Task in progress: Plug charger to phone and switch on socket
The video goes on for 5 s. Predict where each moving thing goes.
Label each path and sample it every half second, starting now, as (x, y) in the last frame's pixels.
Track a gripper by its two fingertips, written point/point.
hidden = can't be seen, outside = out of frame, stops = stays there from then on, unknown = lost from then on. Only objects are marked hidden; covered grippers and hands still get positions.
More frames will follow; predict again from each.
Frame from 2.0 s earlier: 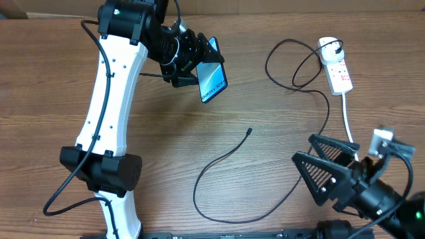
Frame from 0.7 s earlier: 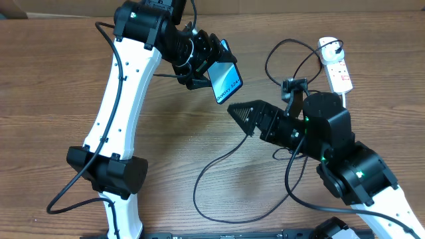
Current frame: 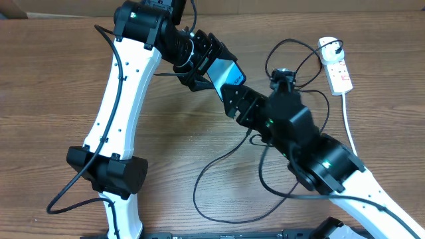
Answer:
robot's left gripper: (217, 84)/(234, 63) (216, 85)/(233, 64) (219, 88)/(238, 68) (217, 87)/(236, 68) (216, 87)/(235, 69) stops
robot's right gripper: (226, 90)/(248, 99) (228, 84)/(245, 91) (229, 85)/(242, 91) (225, 89)/(237, 93) (224, 90)/(235, 95) (224, 88)/(234, 92) (225, 88)/(234, 92) (226, 88)/(233, 91) (226, 88)/(232, 91) stops

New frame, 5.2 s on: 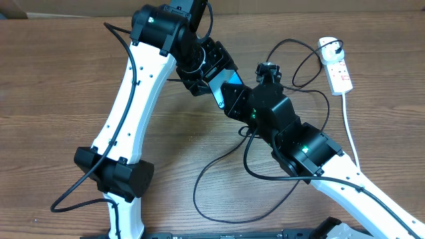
blue-screen Galaxy phone: (224, 78) (224, 78) (223, 83) (216, 78) (203, 74) (206, 71) (207, 68) (206, 66) (203, 67) stops
robot's left gripper: (214, 89)/(233, 71) (213, 89)/(234, 70) (195, 77)/(216, 56) (113, 92)/(143, 72) (112, 106)/(142, 87) (167, 76)/(188, 58) (177, 71)/(191, 52) (182, 66)/(189, 51) (187, 68)/(195, 53) (189, 66)/(193, 56) (190, 66)/(194, 56)
robot's right gripper: (226, 89)/(230, 90) (228, 91)/(230, 91) (229, 91)/(229, 91) (225, 87)/(225, 87) (214, 84)/(214, 84) (212, 84)/(212, 84) (219, 75)/(219, 75) (214, 77)/(214, 77) (211, 77)/(211, 77) stops

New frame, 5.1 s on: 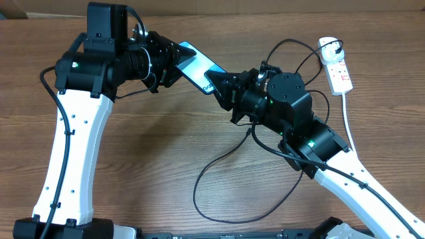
blue-screen Galaxy phone: (201, 68) (200, 67) (198, 65) (197, 65) (195, 66) (184, 64) (167, 102) (186, 110) (174, 116) (165, 122) (170, 123)
robot's left gripper: (190, 67)/(194, 56) (192, 67)/(196, 56) (193, 64)/(196, 57) (194, 62)/(195, 59) (195, 60)/(195, 60) (182, 60)/(182, 60) (155, 94)/(155, 94) (195, 103)/(196, 103) (163, 119)/(164, 119) (164, 111)/(164, 111) (170, 116)/(171, 116)
robot's right gripper: (208, 78)/(208, 78) (207, 78)/(207, 78) (207, 76)/(207, 77) (207, 76)/(207, 77) (201, 77)/(201, 86) (198, 77)/(204, 109) (240, 120)/(265, 143) (246, 126)/(273, 146) (261, 121)/(287, 143) (258, 122)/(285, 143) (250, 130)/(267, 142)

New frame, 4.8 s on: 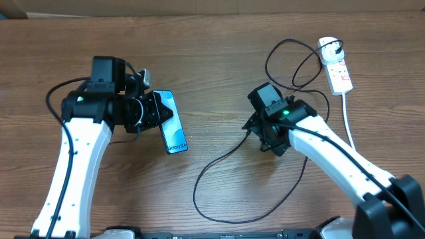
robot's right gripper: (255, 129)/(275, 144) (250, 130)/(266, 141) (245, 137)/(257, 145) (245, 136)/(255, 144) (245, 137)/(252, 142) (246, 135)/(251, 139) (245, 133)/(249, 137) (246, 134)/(249, 136) (245, 134)/(248, 136) (247, 135)/(247, 135) (245, 134)/(245, 134)

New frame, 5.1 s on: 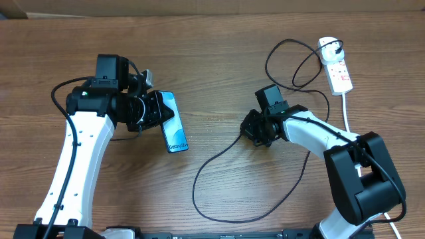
blue-screen Galaxy phone: (171, 121) (174, 116) (178, 102) (175, 83) (177, 86) (166, 83) (150, 96) (149, 97) (150, 100) stops
black charger cable: (275, 131) (273, 132) (271, 133) (270, 132) (267, 135) (266, 135) (272, 137) (276, 134) stops
robot's left gripper: (171, 115)/(171, 115) (171, 115)/(171, 115) (179, 95)/(179, 95) (176, 75)/(176, 75) (178, 77)/(178, 77) (165, 75)/(165, 75) (149, 89)/(149, 89) (148, 91)/(148, 90) (149, 93)/(149, 93) stops
robot's right gripper: (244, 134)/(244, 134) (237, 132)/(237, 132) (219, 131)/(219, 131) (209, 133)/(209, 133) (193, 144)/(193, 144) (194, 142)/(194, 142) (231, 143)/(231, 143) (250, 141)/(250, 141) (245, 139)/(250, 144) (241, 125)/(259, 141) (231, 130)/(248, 143)

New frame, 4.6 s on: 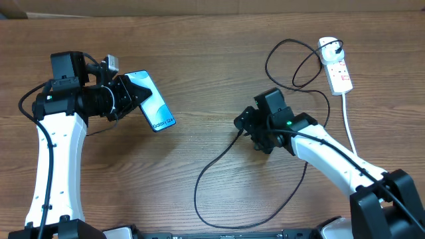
blue-screen Galaxy phone: (150, 101) (151, 101) (151, 103) (151, 103) (151, 104) (153, 100) (158, 94) (165, 87) (168, 89) (176, 93) (176, 94)
robot's left gripper: (149, 94)/(149, 94) (149, 95)/(149, 95) (149, 96)/(149, 96) (150, 97)/(150, 97) (150, 97)/(150, 97) (150, 97)/(150, 97) (161, 81)/(161, 81) (167, 78)/(167, 78) (169, 80)/(169, 80) (178, 84)/(178, 84) (178, 85)/(178, 85)
robot's right gripper: (236, 123)/(256, 140) (231, 129)/(248, 142) (232, 128)/(242, 137) (235, 131)/(241, 136) (238, 134)/(239, 135) (237, 135)/(237, 135) (218, 120)/(219, 120) (201, 140)/(201, 140) (193, 152)/(193, 152) (192, 150)/(192, 150) (191, 148)/(191, 148)

